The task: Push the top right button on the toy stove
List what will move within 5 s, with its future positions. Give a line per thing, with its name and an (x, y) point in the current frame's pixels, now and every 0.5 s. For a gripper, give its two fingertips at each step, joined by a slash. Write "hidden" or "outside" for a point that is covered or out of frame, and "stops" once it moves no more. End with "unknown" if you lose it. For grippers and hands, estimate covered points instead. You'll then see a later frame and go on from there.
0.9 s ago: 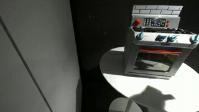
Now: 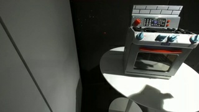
black robot gripper: outside outside outside (187, 23)/(198, 24) (182, 20)/(197, 21) (177, 18)/(194, 20) (173, 20)/(190, 21) (171, 21)/(187, 22) (169, 21)/(186, 22) stops

